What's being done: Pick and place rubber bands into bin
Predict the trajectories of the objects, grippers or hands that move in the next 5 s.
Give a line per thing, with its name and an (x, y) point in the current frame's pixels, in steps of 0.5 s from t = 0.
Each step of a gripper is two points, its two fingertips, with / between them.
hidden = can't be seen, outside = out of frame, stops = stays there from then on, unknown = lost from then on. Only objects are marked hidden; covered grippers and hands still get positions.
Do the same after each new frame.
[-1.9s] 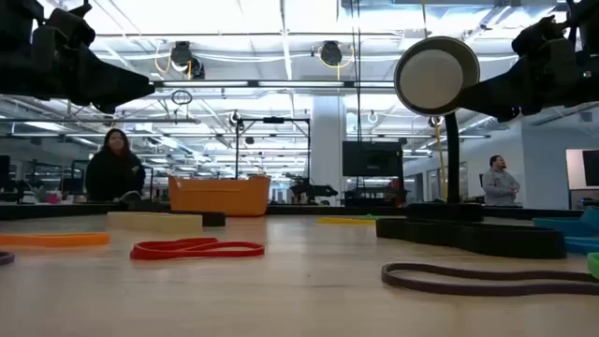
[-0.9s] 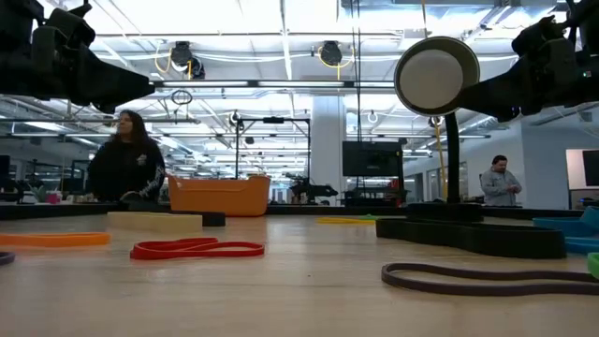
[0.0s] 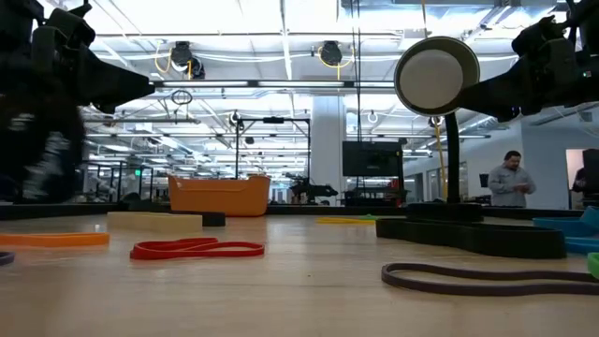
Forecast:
black rubber band: (195, 218) (195, 218) (195, 218) (195, 218) (195, 218) (195, 218) (195, 218) (195, 218) (198, 206) (238, 161) (235, 115)
robot's left gripper: (155, 90)/(149, 82) (155, 90)/(149, 82) (155, 90)/(149, 82) (156, 80)/(150, 70) (176, 93)/(171, 83) (210, 165)/(204, 165) (214, 213)/(209, 216) (209, 224)/(207, 226) (205, 220)/(205, 220) (245, 129)/(245, 129) (238, 87)/(238, 87)
robot's right gripper: (462, 88)/(457, 94) (462, 88)/(457, 94) (462, 87)/(457, 95) (462, 86)/(457, 96) (457, 78)/(455, 89) (457, 75)/(455, 86) (454, 78)/(453, 89) (454, 79)/(453, 90) (454, 80)/(452, 90) (469, 95)/(457, 103) (466, 114)/(455, 121)

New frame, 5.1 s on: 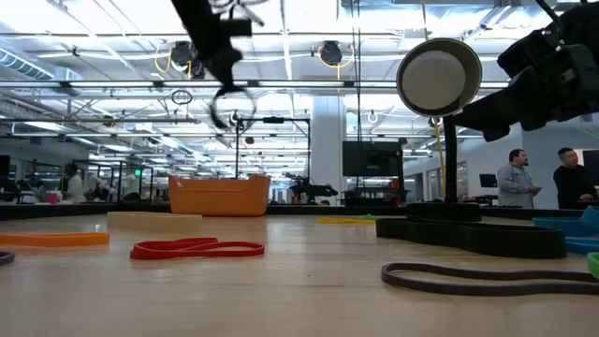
black rubber band: (233, 110) (222, 157) (210, 165) (207, 171) (218, 183) hidden hidden hidden hidden hidden hidden
robot's left gripper: (232, 94)/(232, 95) (226, 143)/(226, 143) (219, 152)/(220, 152) (223, 152)/(223, 152) (227, 177)/(229, 178) (228, 178)/(231, 179) (228, 174)/(237, 178) (235, 154)/(231, 149) (197, 172)/(181, 172) (201, 206)/(184, 207) (191, 234)/(178, 236)

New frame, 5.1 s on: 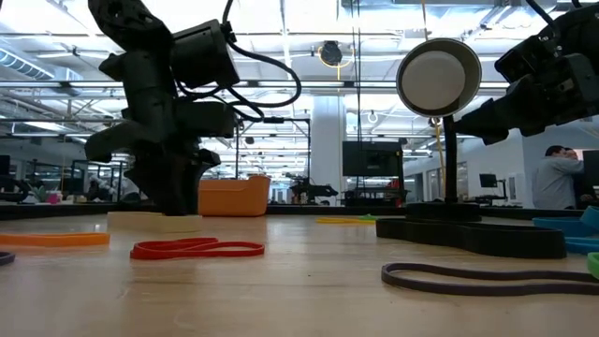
tan rubber band: (154, 222) (198, 153) (242, 83) (237, 127) (234, 153) hidden hidden hidden hidden hidden hidden
robot's left gripper: (190, 231)/(181, 232) (205, 176)/(204, 176) (258, 53)/(258, 53) (243, 88)/(244, 88) (233, 175)/(233, 176) (234, 204)/(234, 204) (233, 201)/(236, 205) (237, 184)/(242, 194) (255, 127)/(261, 129) (285, 84)/(286, 77) (325, 135)/(324, 132)

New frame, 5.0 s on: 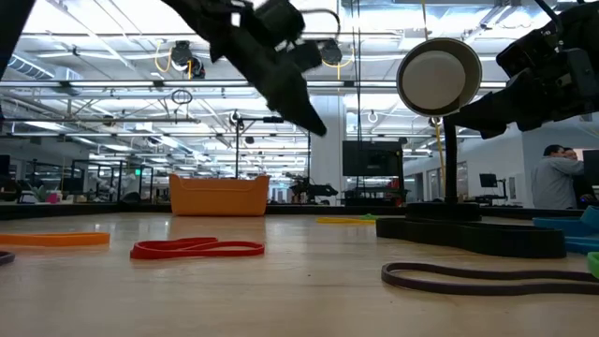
yellow rubber band: (346, 221) (346, 221) (346, 221) (346, 221) (346, 221) (340, 206) (305, 135) (251, 90) (239, 141) hidden hidden
robot's left gripper: (325, 135)/(324, 132) (341, 185)/(342, 185) (338, 211)/(340, 214) (336, 221)/(337, 224) (337, 223)/(337, 224) (329, 214)/(330, 214) (304, 94)/(304, 94) (262, 51)/(262, 51) (248, 110)/(248, 110) (241, 171)/(241, 171) (241, 190)/(241, 190)

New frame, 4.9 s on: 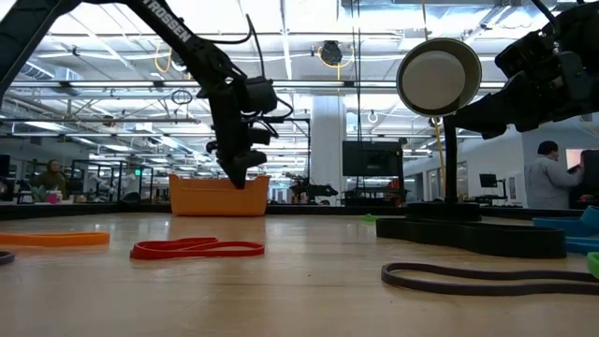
small green rubber band: (372, 218) (372, 218) (372, 218) (372, 218) (372, 218) (372, 218) (372, 218) (371, 218) (370, 219) (368, 217) (360, 207)
robot's left gripper: (241, 190)/(241, 190) (240, 189)/(243, 190) (242, 166)/(249, 169) (269, 101)/(277, 97) (324, 119)/(329, 116) (348, 158)/(357, 156) (377, 163)/(386, 162) (371, 178)/(381, 179) (366, 213)/(376, 216) (365, 230)/(372, 234) (371, 224)/(371, 224)

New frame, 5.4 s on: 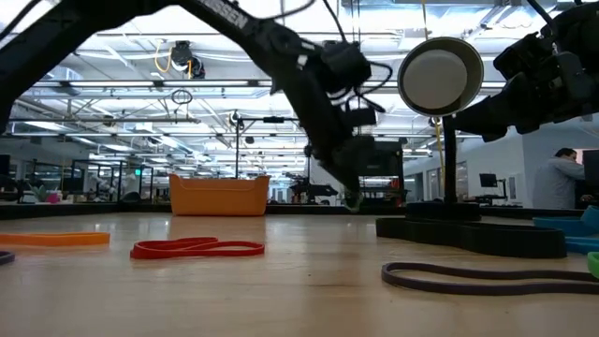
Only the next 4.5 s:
small green rubber band: (353, 199) (309, 138) (266, 96) (253, 161) hidden hidden hidden hidden hidden hidden
robot's left gripper: (356, 190)/(356, 190) (311, 115)/(311, 115) (267, 88)/(267, 88) (252, 154)/(252, 154) (224, 191)/(224, 191) (225, 192)/(227, 192) (225, 179)/(233, 181) (256, 104)/(257, 94) (248, 53)/(233, 30) (239, 104)/(211, 89)

